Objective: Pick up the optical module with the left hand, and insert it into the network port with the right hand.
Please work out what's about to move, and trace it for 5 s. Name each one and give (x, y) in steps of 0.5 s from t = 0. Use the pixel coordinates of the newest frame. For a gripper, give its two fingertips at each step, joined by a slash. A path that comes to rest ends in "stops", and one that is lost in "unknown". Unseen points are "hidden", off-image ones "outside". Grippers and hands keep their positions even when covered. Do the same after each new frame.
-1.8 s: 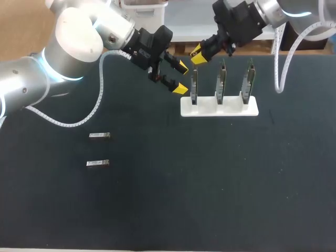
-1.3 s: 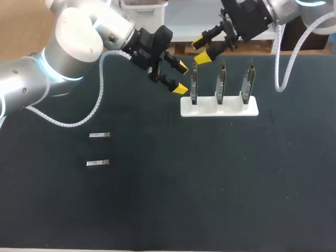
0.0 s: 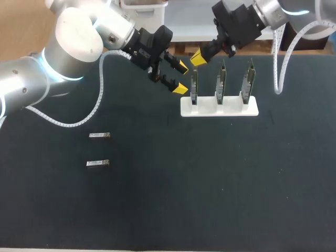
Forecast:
robot's left gripper: (186, 72)/(185, 91) (186, 72)/(185, 91) (186, 72)/(185, 91) (186, 72)/(185, 91) (186, 72)/(185, 91) (186, 72)/(185, 91) (186, 72)/(185, 91) (186, 72)/(185, 91) (186, 72)/(185, 91) (186, 72)/(185, 91) (177, 73)/(176, 92)
robot's right gripper: (193, 63)/(193, 63) (193, 65)/(193, 65) (193, 65)/(193, 65) (192, 58)/(192, 58) (213, 48)/(213, 48) (232, 53)/(232, 53) (236, 61)/(235, 61) (235, 63)/(235, 63) (234, 64)/(233, 60) (237, 69)/(231, 56) (237, 70)/(231, 55)

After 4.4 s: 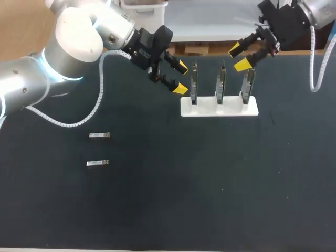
silver optical module: (100, 135) (100, 135) (100, 135) (100, 135) (100, 135) (100, 135) (100, 135) (100, 135) (101, 137) (102, 139) (109, 124)
robot's left gripper: (186, 72)/(185, 91) (182, 72)/(181, 91) (140, 81)/(140, 100) (102, 99)/(102, 122) (92, 113)/(92, 139) (91, 124)/(90, 148) (94, 128)/(93, 152) (94, 129)/(93, 152) (94, 131)/(92, 154) (93, 139)/(93, 147) (99, 136)/(99, 139)

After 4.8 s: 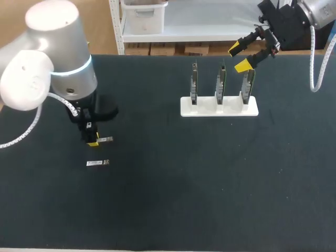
silver optical module: (103, 140) (118, 101) (134, 63) (159, 41) (180, 31) (200, 33) (215, 36) (224, 40) (229, 42) (229, 44) (227, 45)
robot's left gripper: (95, 141)/(94, 144) (107, 117)/(107, 120) (130, 68)/(131, 71) (154, 44)/(155, 47) (177, 37)/(178, 40) (199, 41)/(200, 44) (213, 43)/(214, 45) (226, 47)/(226, 50) (230, 50)/(231, 53) (229, 50)/(229, 53) (227, 52)/(227, 55)

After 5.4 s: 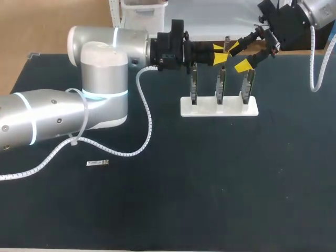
robot's right gripper: (237, 70)/(231, 55) (237, 70)/(231, 55) (237, 70)/(231, 55) (237, 70)/(231, 55) (237, 68)/(231, 54) (234, 58)/(231, 42) (231, 56)/(227, 38) stops

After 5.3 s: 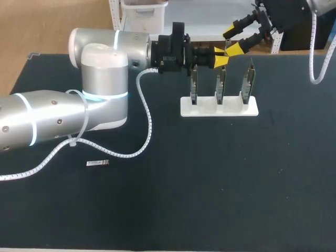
robot's left gripper: (227, 56)/(227, 59) (227, 57)/(227, 59) (226, 53)/(228, 63) (226, 50)/(228, 71) (223, 52)/(226, 73) (220, 57)/(223, 79) (215, 60)/(219, 81) (215, 64)/(219, 83) (215, 64)/(218, 83) (215, 66)/(218, 86) (214, 68)/(217, 87)
robot's right gripper: (228, 53)/(225, 38) (226, 46)/(226, 44) stops

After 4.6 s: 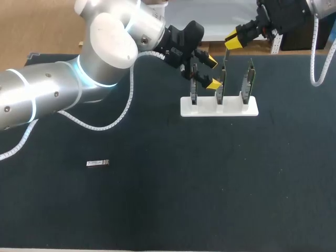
silver optical module: (228, 50) (228, 51) (228, 50) (229, 50) (229, 50) (229, 51) (228, 54) (226, 56) (225, 58) stops
robot's right gripper: (227, 46)/(227, 43) (227, 46)/(227, 44) (228, 46)/(227, 43) (228, 46)/(228, 43) (228, 46)/(228, 43) (228, 46)/(228, 43) (227, 49)/(227, 46) (226, 51)/(225, 48) (224, 54)/(224, 51) stops

